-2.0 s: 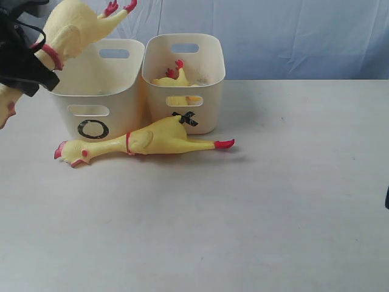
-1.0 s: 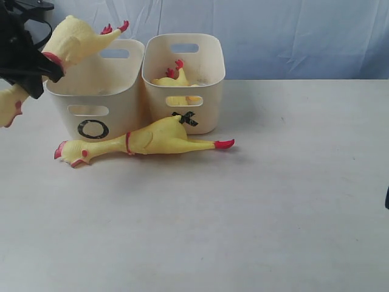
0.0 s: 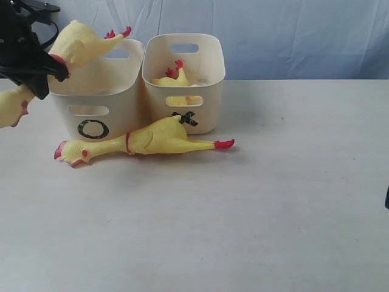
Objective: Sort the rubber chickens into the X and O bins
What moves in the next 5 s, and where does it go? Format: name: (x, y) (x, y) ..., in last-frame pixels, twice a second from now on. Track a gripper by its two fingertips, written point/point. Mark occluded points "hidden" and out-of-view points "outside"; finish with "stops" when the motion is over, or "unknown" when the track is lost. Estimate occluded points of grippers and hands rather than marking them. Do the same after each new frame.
yellow rubber chicken: (63, 61) (63, 71) (66, 73) (70, 74) (70, 86) stops
robot's left gripper: (34, 90)/(43, 94) (37, 90)/(48, 94) (38, 86)/(51, 91) (44, 75)/(65, 81) (53, 19)/(64, 22) (78, 73)/(78, 73) (99, 146)/(99, 146) (95, 153)/(96, 170) (98, 155)/(102, 176) (102, 149)/(106, 173) (92, 144)/(98, 170)
robot's right gripper: (385, 194)/(385, 194) (385, 194)/(385, 194) (385, 194)/(385, 194) (385, 194)/(385, 194) (385, 194)/(385, 194) (382, 208)/(382, 208) (381, 212)/(381, 212) (381, 212)/(381, 212) (381, 210)/(381, 210) (381, 209)/(381, 209) (382, 207)/(382, 207)

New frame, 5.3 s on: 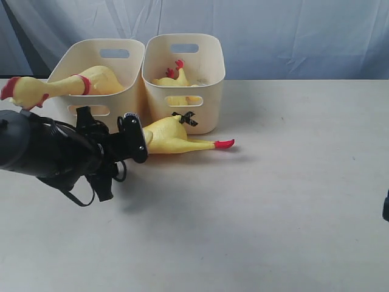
robot's left gripper: (102, 139)/(109, 165) (112, 140)/(118, 165) (107, 144)/(113, 169) (111, 156)/(113, 165) (99, 150)/(104, 162) (117, 138)/(125, 163) (121, 142)/(126, 167) (119, 137)/(123, 162) (121, 135)/(125, 156) (120, 136)/(124, 156) (118, 150)/(118, 150)

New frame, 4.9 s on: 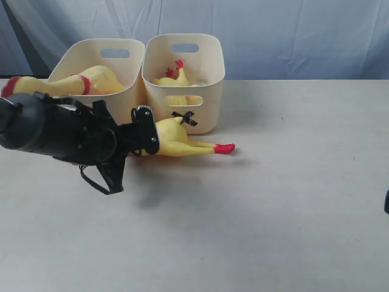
yellow rubber chicken: (145, 144) (145, 142) (145, 142) (145, 142) (145, 142) (145, 142) (145, 143) (145, 145) (144, 149) (140, 156) (133, 163)
robot's left gripper: (118, 149)/(118, 149) (123, 137)/(126, 161) (118, 134)/(120, 159) (116, 133)/(119, 157) (115, 133)/(118, 157) (119, 134)/(121, 158) (120, 137)/(121, 155) (120, 140)/(122, 153) (124, 145)/(126, 158) (119, 167)/(121, 180) (105, 180)/(111, 193)

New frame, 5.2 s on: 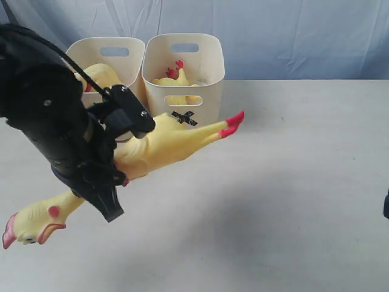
yellow rubber chicken: (130, 165) (99, 92) (76, 18) (96, 40) (100, 57) (106, 67) (111, 68) (115, 75) stops
robot's left gripper: (97, 177)/(104, 191) (56, 72)/(71, 85) (52, 40)/(70, 42) (83, 56)/(97, 55) (91, 74)/(103, 71) (99, 86)/(110, 82) (99, 83)/(116, 78) (98, 78)/(119, 71) (92, 74)/(113, 68) (89, 36)/(96, 35) outside
robot's right gripper: (383, 202)/(383, 201) (382, 206)/(382, 206) (382, 206)/(382, 206) (382, 206)/(382, 206) (382, 205)/(382, 205) (382, 205)/(382, 205) (382, 205)/(382, 205) (382, 205)/(382, 205) (382, 205)/(382, 205) (382, 205)/(382, 205) outside

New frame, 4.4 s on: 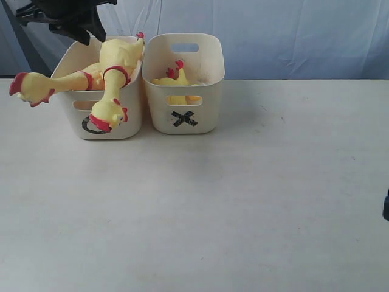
robot's left gripper: (89, 42)/(107, 39) (34, 4)/(34, 4) outside outside outside outside outside outside outside outside outside
robot's right gripper: (382, 205)/(382, 205) (388, 184)/(388, 184) outside outside outside outside outside outside outside outside outside

